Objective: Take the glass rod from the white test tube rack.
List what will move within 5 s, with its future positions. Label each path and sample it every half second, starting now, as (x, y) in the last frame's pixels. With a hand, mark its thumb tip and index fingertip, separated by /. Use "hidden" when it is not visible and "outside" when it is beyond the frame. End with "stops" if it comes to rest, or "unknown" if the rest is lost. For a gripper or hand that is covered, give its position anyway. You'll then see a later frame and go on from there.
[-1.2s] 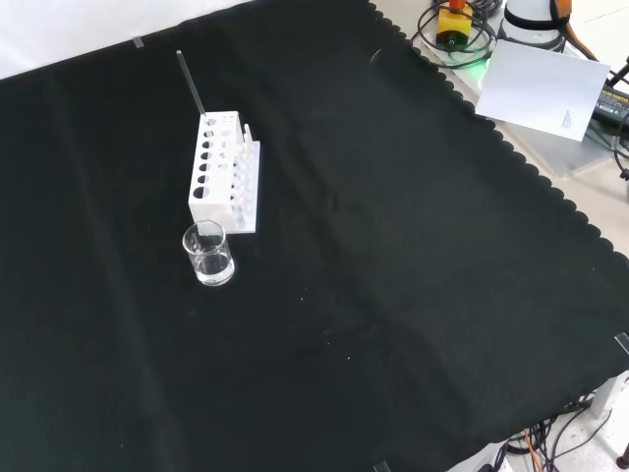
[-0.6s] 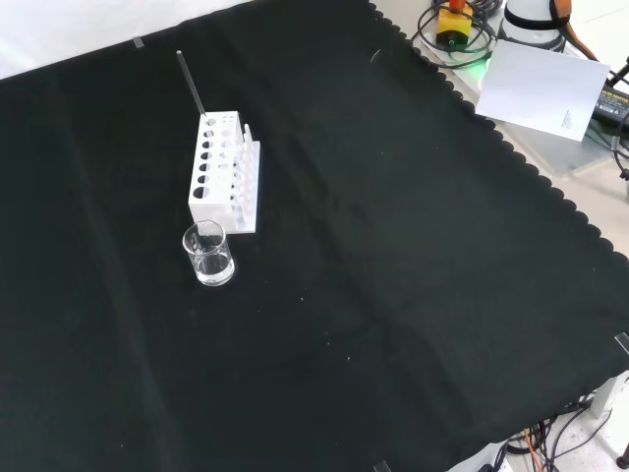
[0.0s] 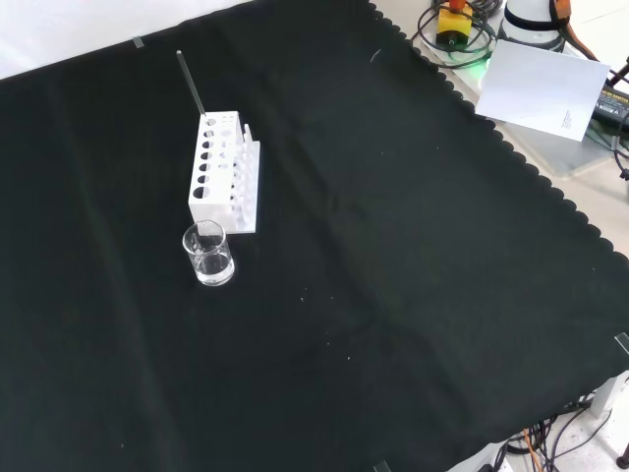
white and black robot hand: outside outside outside outside outside outside (130, 0)/(187, 10) (133, 16)/(190, 25) (137, 31)/(193, 39) (145, 43)/(196, 51) (157, 51)/(199, 58)

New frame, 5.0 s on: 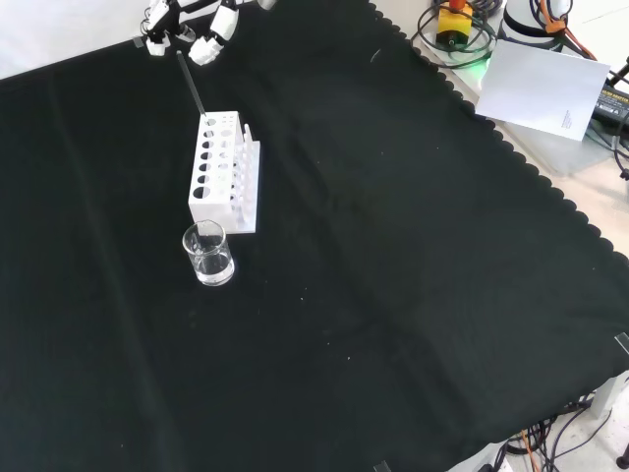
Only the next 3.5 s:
glass rod: (200, 102) (200, 102) (200, 102) (200, 102) (200, 98) (199, 87) (195, 71) (194, 61)
white and black robot hand: (157, 51)/(199, 58) (162, 53)/(200, 61) (159, 57)/(197, 64) (173, 66)/(201, 69) (180, 65)/(200, 68) (186, 48)/(204, 55) (193, 24)/(211, 35) (197, 10)/(215, 23)

